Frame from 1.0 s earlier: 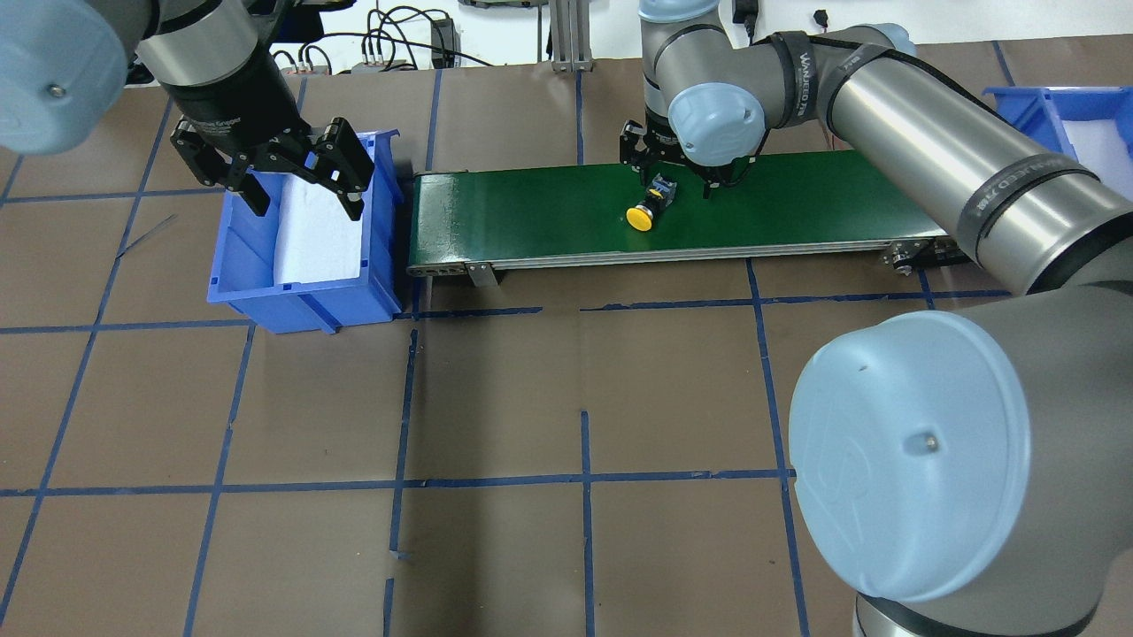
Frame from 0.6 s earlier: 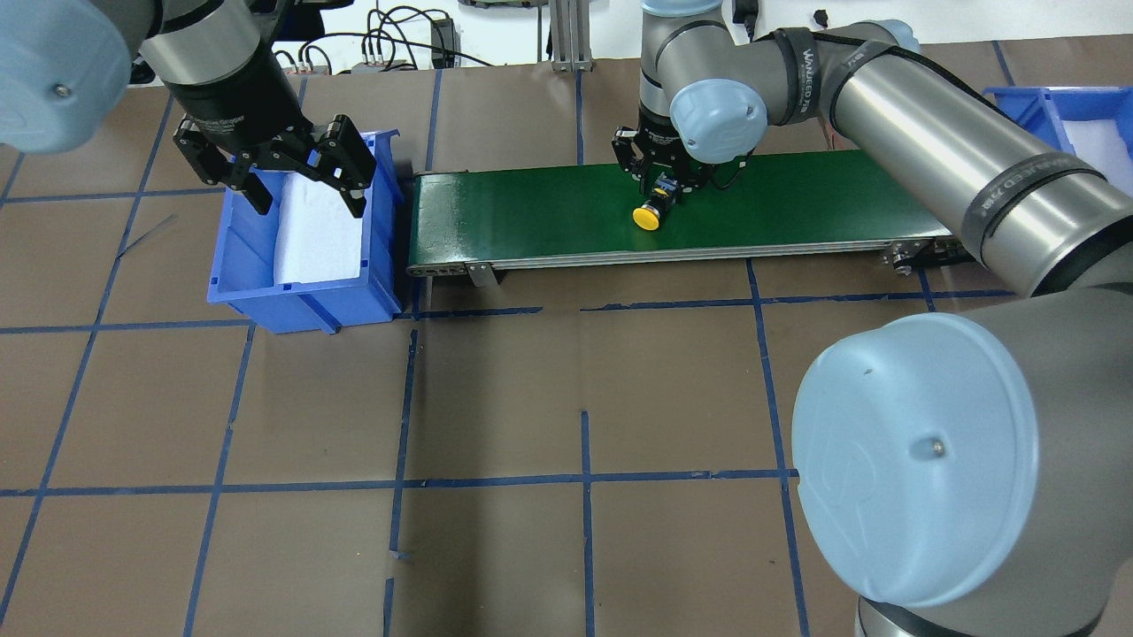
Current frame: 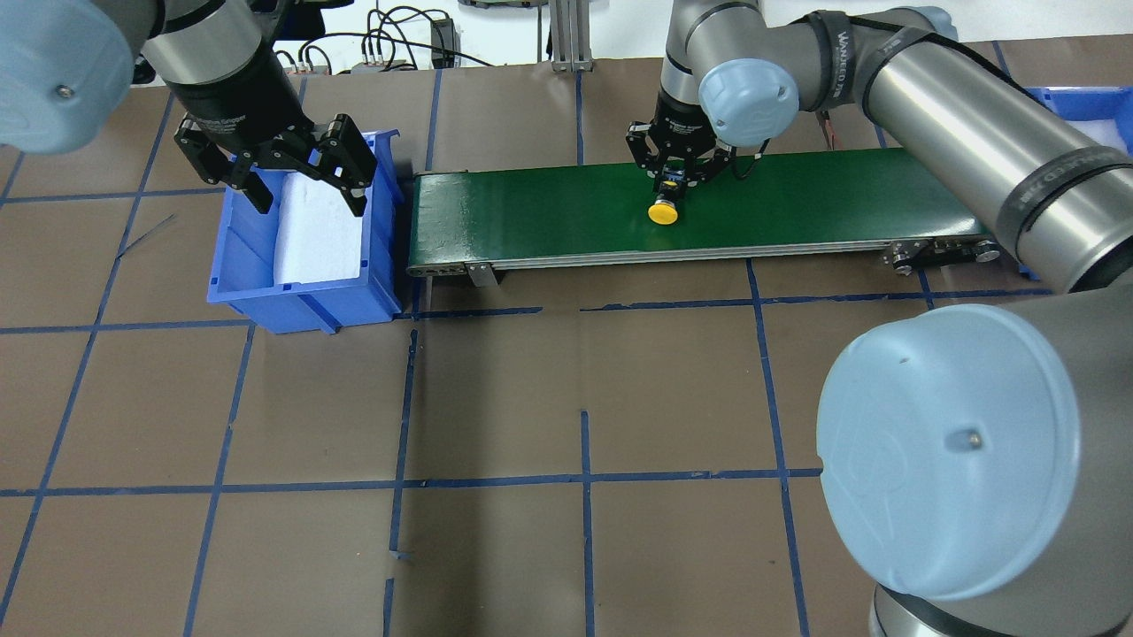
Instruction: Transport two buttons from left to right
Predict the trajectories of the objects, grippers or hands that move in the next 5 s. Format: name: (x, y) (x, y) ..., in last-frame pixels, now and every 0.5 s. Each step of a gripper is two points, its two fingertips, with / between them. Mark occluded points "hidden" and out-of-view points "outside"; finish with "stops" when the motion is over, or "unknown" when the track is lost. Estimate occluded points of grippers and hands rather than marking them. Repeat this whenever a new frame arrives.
yellow-capped push button: (667, 196) (848, 174) (1035, 160) hidden hidden hidden (1120, 134) (1100, 139) (1089, 142) stops
robot's left gripper: (274, 207)/(359, 209) (271, 208)/(357, 210) (278, 192)/(364, 193) (282, 189)/(369, 188) (276, 197)/(364, 196) (271, 206)/(359, 204) stops
robot's right gripper: (664, 188)/(685, 193) (800, 160)/(825, 162) (1016, 153)/(1041, 151) outside outside (1117, 119)/outside (1092, 127)/(1112, 121) (1077, 137)/(1095, 130) (1064, 134)/(1091, 125) (1079, 106)/(1120, 93) (1082, 30)/outside

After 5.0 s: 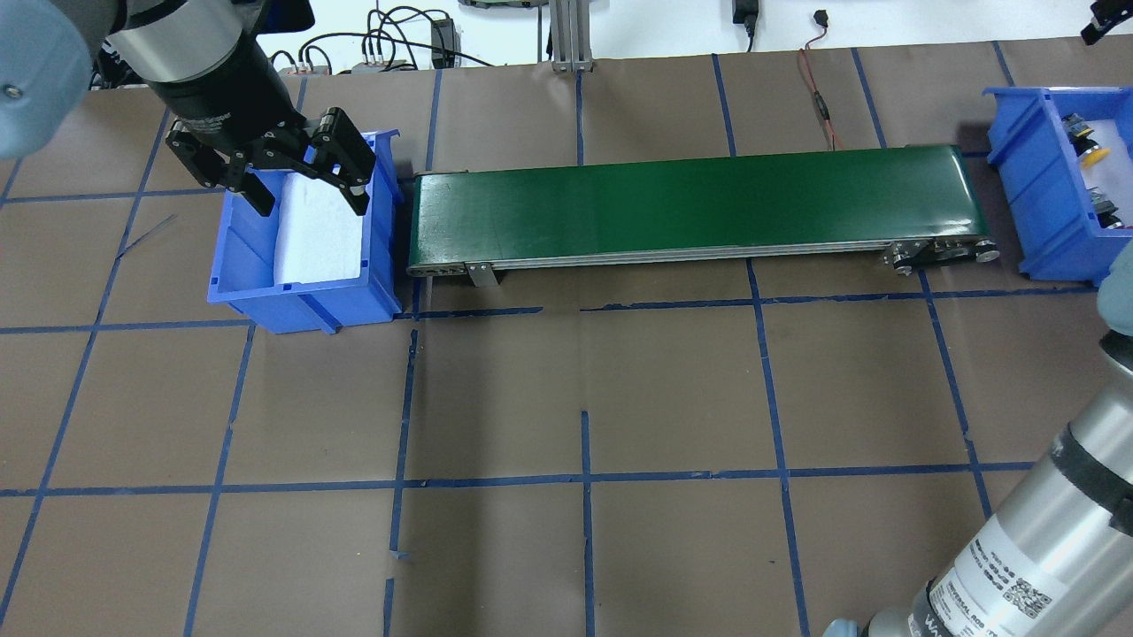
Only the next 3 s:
robot's left gripper: (276, 210)/(362, 208) (279, 215)/(366, 214) (277, 220)/(364, 219) (275, 219)/(362, 218) (275, 220)/(361, 218) (267, 220)/(356, 216) (249, 220)/(341, 217)
robot's right gripper: (1088, 35)/outside outside outside (764, 78)/(856, 75) (764, 115)/(858, 112) (767, 149)/(863, 146) (767, 157)/(862, 154)

